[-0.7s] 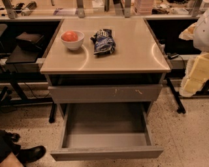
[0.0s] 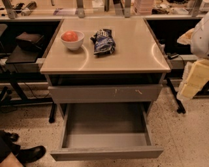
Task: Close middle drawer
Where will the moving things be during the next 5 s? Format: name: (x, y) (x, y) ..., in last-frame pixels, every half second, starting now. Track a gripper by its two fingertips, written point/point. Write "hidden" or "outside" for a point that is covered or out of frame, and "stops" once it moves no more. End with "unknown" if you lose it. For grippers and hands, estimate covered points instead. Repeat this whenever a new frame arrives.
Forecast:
gray wooden drawer: (106, 130) (106, 130) (106, 130) (106, 130) (106, 130) (106, 130) (106, 130) (106, 130) (106, 130) (106, 128) (106, 120)
robot gripper: (182, 99)/(178, 41) (170, 125)/(170, 69) (158, 150)/(163, 98) (158, 166)/(160, 125) (160, 166)/(160, 132) (158, 166)/(156, 142) (155, 166)/(152, 149) (151, 166)/(147, 154) (146, 166)/(142, 154) (141, 166)/(138, 149) (139, 166)/(135, 144)

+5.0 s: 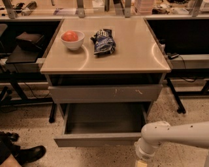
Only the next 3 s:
gray wooden drawer: (106, 120) (106, 115) (105, 114) (105, 111) (105, 108) (105, 105) (105, 102)
robot gripper: (139, 166)/(135, 144) (135, 165)/(135, 136) (132, 163)/(133, 132) (129, 157)/(129, 128) (127, 150)/(127, 123) (125, 143)/(126, 118) (123, 135)/(124, 113)

